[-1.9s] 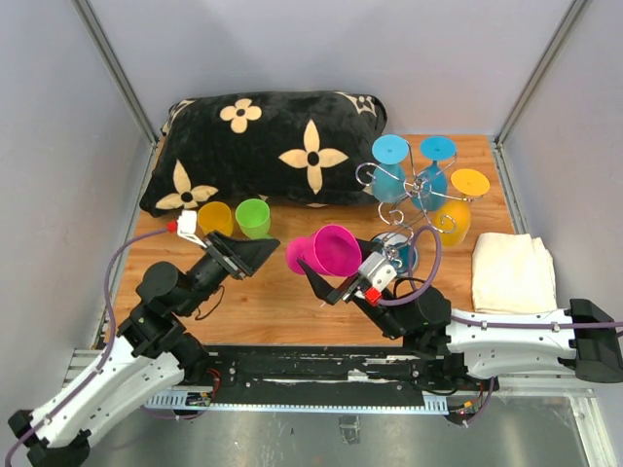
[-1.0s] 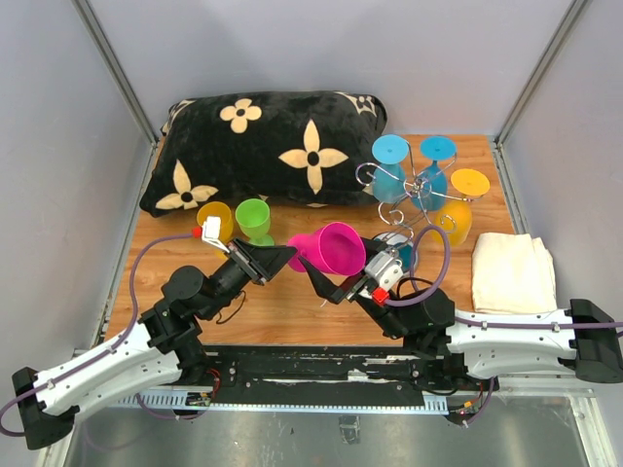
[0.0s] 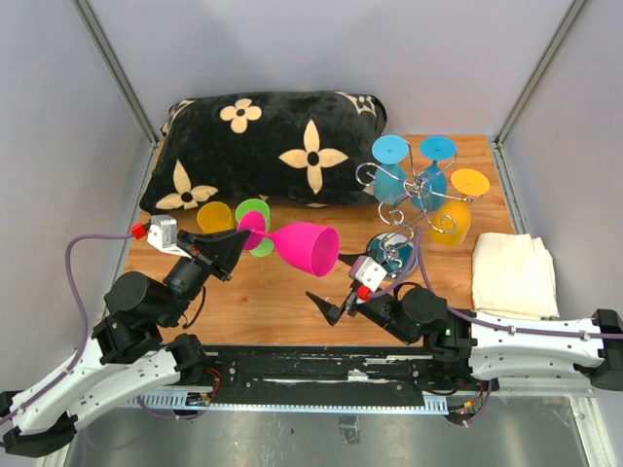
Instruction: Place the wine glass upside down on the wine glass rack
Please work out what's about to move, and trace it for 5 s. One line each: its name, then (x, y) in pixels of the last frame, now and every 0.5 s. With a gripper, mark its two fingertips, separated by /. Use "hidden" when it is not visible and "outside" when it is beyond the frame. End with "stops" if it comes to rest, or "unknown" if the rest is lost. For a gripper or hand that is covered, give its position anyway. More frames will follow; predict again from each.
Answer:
pink wine glass: (294, 244) (285, 254) (277, 263) (281, 274) (291, 286) (301, 296) (302, 297) (301, 299) (302, 302) (301, 304) (299, 306)
robot's left gripper: (249, 228)/(249, 228) (229, 228)/(229, 228) (242, 236)/(242, 236) (260, 252)/(260, 252) (283, 266)/(283, 266) (291, 272)/(291, 272) (291, 273)/(291, 273) (288, 273)/(288, 273) (288, 274)/(288, 274) (286, 274)/(286, 274) (284, 269)/(286, 276)
robot's right gripper: (306, 292)/(332, 255) (334, 334)/(361, 309) (342, 347)/(369, 323) (335, 331)/(361, 303) (296, 301)/(325, 274) (286, 294)/(308, 276) (286, 291)/(302, 279) (283, 287)/(294, 278) (284, 284)/(291, 279) stops

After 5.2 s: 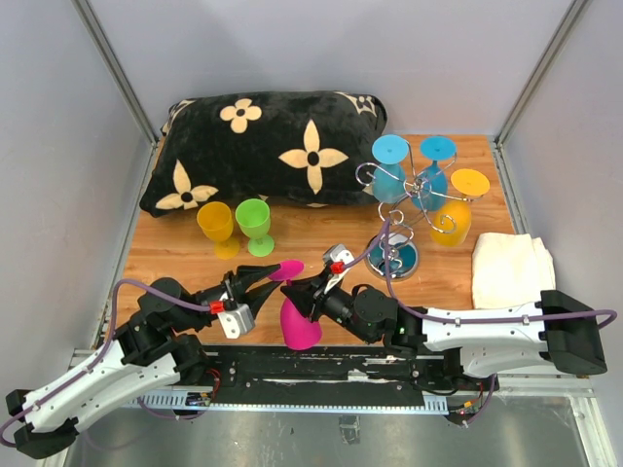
pink wine glass: (298, 307) (310, 305) (337, 304) (355, 302) (373, 301) (385, 295) (407, 276) (379, 276) (386, 273) (399, 273) (415, 270)
robot's left gripper: (281, 266)/(285, 278) (274, 258)/(282, 278) (273, 236)/(288, 258) (292, 214)/(313, 231) (288, 211)/(316, 220) (277, 218)/(308, 226) (279, 227)/(309, 234) (280, 219)/(311, 226) (273, 214)/(305, 222) (276, 210)/(307, 219) (280, 195)/(311, 206)
robot's right gripper: (282, 287)/(285, 283) (297, 283)/(301, 280) (326, 285)/(329, 282) (355, 280)/(358, 278) (366, 284)/(369, 281) (373, 283)/(376, 280) (396, 268)/(400, 264) (371, 270)/(375, 266) (380, 257)/(383, 253) (399, 257)/(402, 254) (417, 251)/(420, 250)

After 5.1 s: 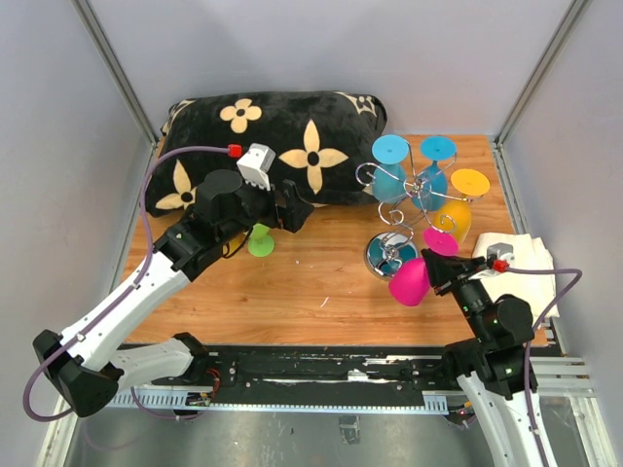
pink wine glass: (420, 270) (435, 264) (450, 258) (462, 254) (462, 253) (456, 252) (448, 249) (448, 247) (438, 240) (431, 238) (428, 241)
robot's left gripper: (281, 195)/(312, 205) (286, 191)/(317, 202) (304, 175)/(333, 188) (330, 159)/(354, 166) (351, 159)/(366, 163) (362, 164)/(364, 164) (363, 164)/(364, 164) (362, 163)/(363, 163) stops
robot's right gripper: (425, 248)/(429, 247) (458, 244)/(461, 244) (470, 240)/(474, 239) (471, 233)/(475, 233) (470, 233)/(475, 233) (463, 234)/(467, 233) (447, 231)/(452, 230) (451, 227)/(455, 226) (441, 220)/(445, 219) (425, 216)/(429, 215) (414, 221)/(418, 219)

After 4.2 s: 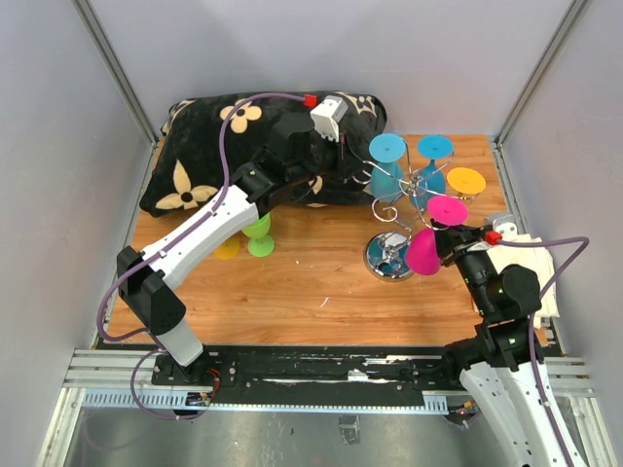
robot's left gripper: (361, 163)/(361, 163) (359, 162)/(359, 162) (359, 162)/(359, 162) (359, 162)/(360, 163) (361, 163)/(362, 163) (358, 162)/(361, 163) (354, 163)/(365, 166) (345, 157)/(369, 164) (316, 152)/(344, 161) (269, 168)/(302, 177) (263, 173)/(296, 179)
robot's right gripper: (434, 217)/(438, 216) (419, 218)/(422, 216) (418, 225)/(422, 223) (434, 227)/(438, 226) (437, 224)/(441, 223) (428, 232)/(447, 225) (435, 246)/(460, 238) (432, 260)/(464, 248) (414, 264)/(447, 242) (407, 251)/(442, 227) (416, 232)/(451, 214)

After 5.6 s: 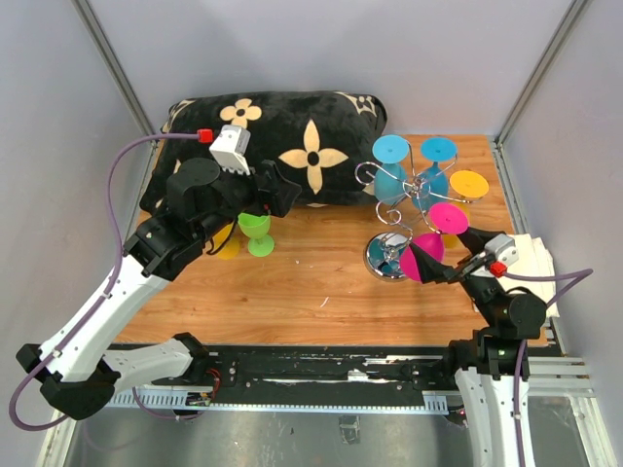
pink wine glass: (431, 243) (429, 242) (438, 240) (436, 243) (432, 247) (430, 247) (431, 247) (437, 246) (443, 245) (449, 233) (449, 216)
light blue wine glass: (390, 169) (390, 169) (390, 169) (393, 169) (395, 168) (395, 168) (394, 169) (392, 170) (390, 171) (372, 179) (359, 187)
blue wine glass: (433, 175) (433, 175) (433, 175) (435, 176) (438, 178) (438, 178) (437, 177) (436, 176) (434, 174) (411, 167) (390, 164)
yellow wine glass: (458, 210) (458, 210) (458, 210) (459, 212) (460, 214) (460, 214) (461, 213) (462, 211) (463, 209) (446, 190) (431, 177)
robot's left gripper: (265, 180)/(298, 185) (265, 181)/(298, 186) (262, 182)/(296, 187) (257, 192)/(291, 197) (254, 200)/(288, 205) (247, 203)/(281, 208) (234, 216)/(268, 222) (227, 229)/(262, 234) (225, 233)/(259, 237) stops
robot's right gripper: (412, 241)/(447, 219) (410, 244)/(443, 222) (407, 238)/(435, 210) (406, 245)/(435, 217) (416, 256)/(452, 231) (443, 236)/(485, 222) (432, 203)/(475, 195) (403, 176)/(437, 179) (417, 173)/(430, 175) (415, 172)/(427, 171) (410, 159)/(411, 158)

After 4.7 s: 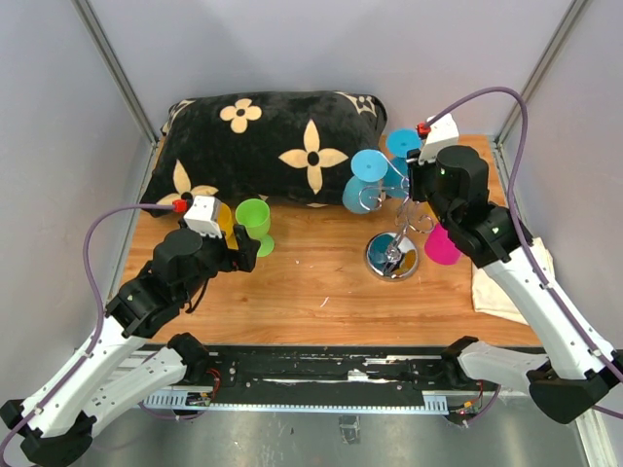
pink wine glass: (451, 227) (449, 211) stops
blue wine glass: (400, 164) (386, 164) stops
robot's left gripper: (224, 236)/(258, 240) (224, 236)/(258, 240) (225, 236)/(260, 241) (223, 233)/(258, 237) (216, 234)/(252, 236) (206, 234)/(242, 233) (198, 238)/(234, 236) (191, 243)/(227, 240) (183, 245)/(219, 240) stops
robot's right gripper: (410, 169)/(421, 167) (410, 158)/(411, 157) (390, 163)/(427, 144) (400, 211)/(433, 183) (378, 306)/(385, 260) (321, 325)/(328, 281) (282, 322)/(300, 288) (257, 285)/(281, 261) (251, 263)/(275, 242) (244, 252)/(267, 231) (240, 244)/(262, 224)

